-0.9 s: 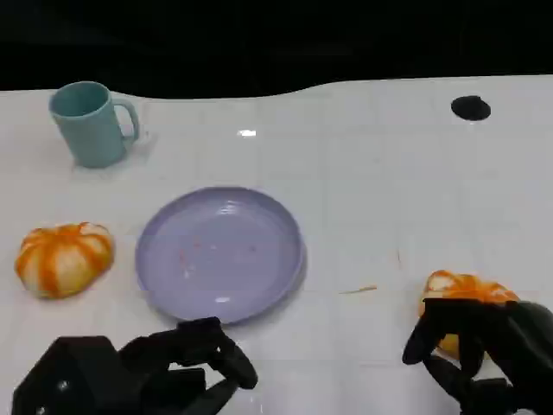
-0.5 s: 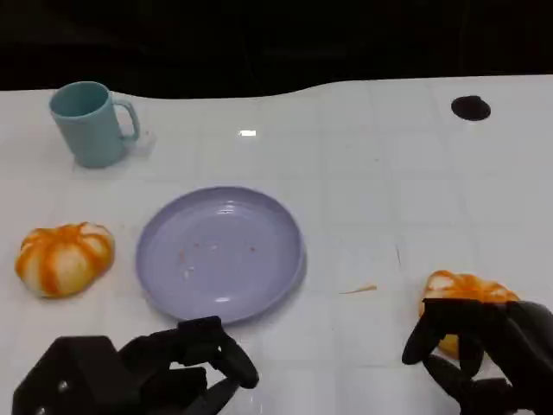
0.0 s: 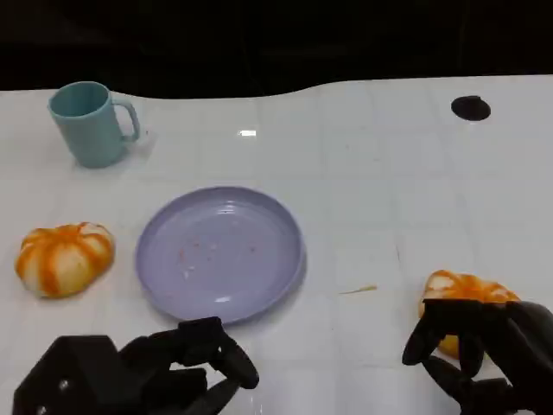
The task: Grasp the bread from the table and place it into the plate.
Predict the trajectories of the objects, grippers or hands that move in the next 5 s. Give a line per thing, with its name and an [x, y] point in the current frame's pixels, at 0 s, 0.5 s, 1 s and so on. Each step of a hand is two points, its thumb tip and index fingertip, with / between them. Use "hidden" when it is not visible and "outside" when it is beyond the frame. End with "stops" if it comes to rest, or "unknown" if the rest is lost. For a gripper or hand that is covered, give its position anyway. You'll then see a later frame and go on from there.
orange-striped bread roll: [469, 315] [469, 315] [469, 315] [467, 313] [465, 311] [462, 309] [454, 297] [447, 283] [377, 265] [316, 253] [269, 249]
left robot hand: [236, 381]/[253, 385] [236, 382]/[253, 386] [235, 382]/[253, 386] [236, 382]/[253, 385] [236, 381]/[254, 385] [237, 381]/[255, 384] [239, 380]/[256, 384] [241, 381]/[257, 386] [248, 384]/[264, 388] [254, 388]/[271, 392] [259, 394]/[276, 399]
right robot hand: [425, 358]/[407, 361] [426, 353]/[398, 344] [441, 350]/[419, 284] [449, 349]/[427, 263] [452, 348]/[428, 267] [455, 348]/[429, 271] [442, 335]/[422, 271] [427, 320]/[415, 265] [359, 304]/[346, 249] [305, 291]/[287, 234] [272, 284]/[241, 221]

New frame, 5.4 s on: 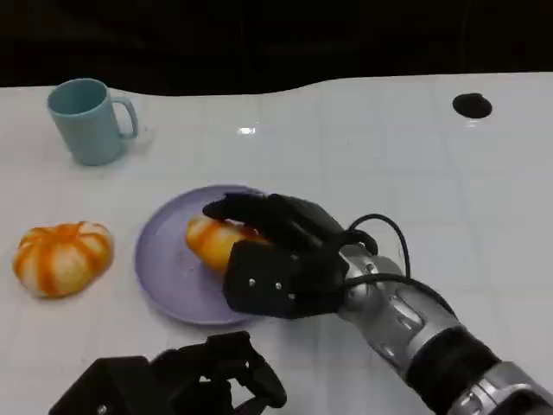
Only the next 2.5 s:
orange-striped bread roll: [231, 246] [221, 261] [212, 276] stops
left robot hand: [264, 399]/[280, 404] [263, 399]/[279, 403] [262, 398]/[278, 401] [258, 394]/[274, 398] [253, 390]/[269, 394] [249, 386]/[265, 390]
right robot hand: [246, 278]/[204, 210] [257, 293]/[220, 215] [267, 307]/[237, 220] [317, 323]/[288, 263] [376, 341]/[348, 315] [436, 358]/[408, 367]

